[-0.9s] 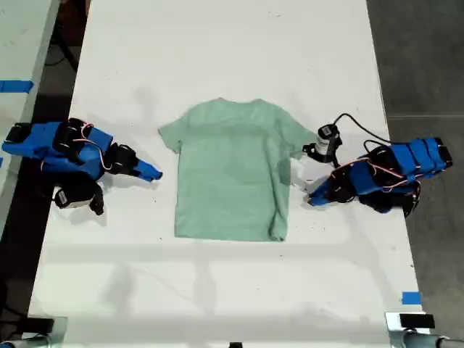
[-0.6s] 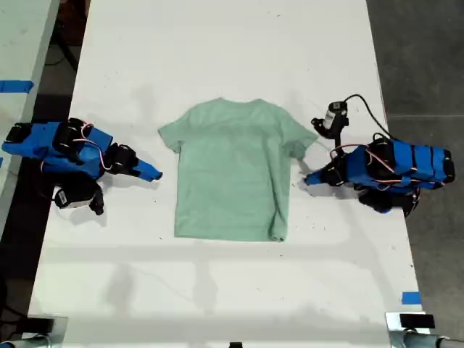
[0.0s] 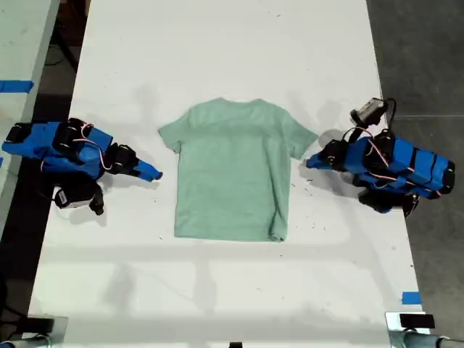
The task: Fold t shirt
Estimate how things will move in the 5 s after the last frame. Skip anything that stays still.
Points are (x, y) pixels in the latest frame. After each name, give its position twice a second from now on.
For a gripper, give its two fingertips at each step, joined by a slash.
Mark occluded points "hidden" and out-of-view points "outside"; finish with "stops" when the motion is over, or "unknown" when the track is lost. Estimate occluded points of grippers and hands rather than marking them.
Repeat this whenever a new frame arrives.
robot's right gripper: (311, 166)/(310, 166) (321, 147)/(307, 141) (323, 138)/(315, 133) (316, 142)/(306, 136) (304, 130)/(303, 130) (262, 134)/(261, 134) (248, 146)/(238, 148) (301, 149)/(295, 148) (304, 167)/(300, 166) (307, 169)/(306, 168) (307, 169)/(306, 168)

